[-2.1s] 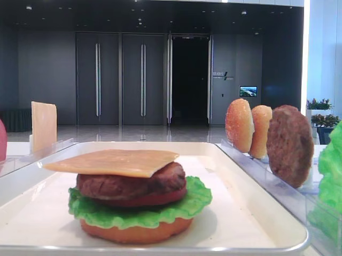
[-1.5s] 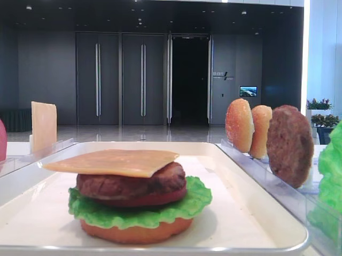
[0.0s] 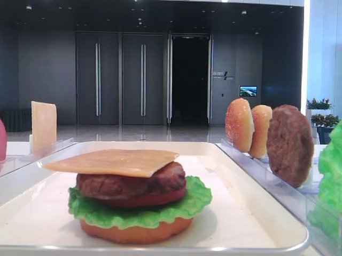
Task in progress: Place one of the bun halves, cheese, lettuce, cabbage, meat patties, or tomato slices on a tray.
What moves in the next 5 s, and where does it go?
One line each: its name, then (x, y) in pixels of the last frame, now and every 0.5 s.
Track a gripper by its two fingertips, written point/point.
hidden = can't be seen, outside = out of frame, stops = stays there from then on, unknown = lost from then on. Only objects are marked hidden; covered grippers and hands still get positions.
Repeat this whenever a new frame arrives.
sesame top bun: (239, 125) (239, 125) (239, 125) (239, 125) (239, 125) (239, 125) (239, 125) (239, 125) (239, 125) (236, 83) (227, 51)
black gripper: outside outside outside outside (234, 51)/(268, 57) (229, 70)/(262, 75) (224, 89)/(257, 94) (219, 109)/(251, 113) (227, 113)/(248, 114) (228, 68)/(248, 68) outside

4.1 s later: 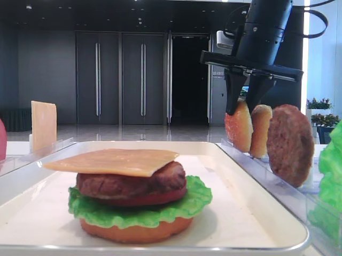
sesame top bun: (239, 125) (235, 70) (224, 48) (210, 34) (182, 42) (134, 83) (103, 99) (85, 100) (104, 97) (95, 112) (100, 113)
black gripper: (229, 114)/(247, 114) (228, 54)/(248, 53) outside outside outside (119, 49)/(144, 86) (107, 51)/(130, 88) (90, 54)/(111, 90) (110, 56)/(127, 89) (104, 68)/(121, 103) (109, 71)/(126, 106)

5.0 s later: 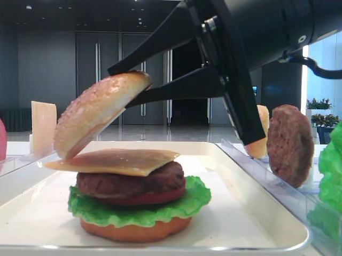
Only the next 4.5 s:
sesame top bun: (100, 113) (110, 122) (122, 139) (126, 146) stops
black gripper: (109, 71)/(126, 106) (115, 75)/(141, 124) (144, 73)/(179, 126) (190, 38)/(228, 91) (305, 0)/(331, 24) outside outside outside outside outside

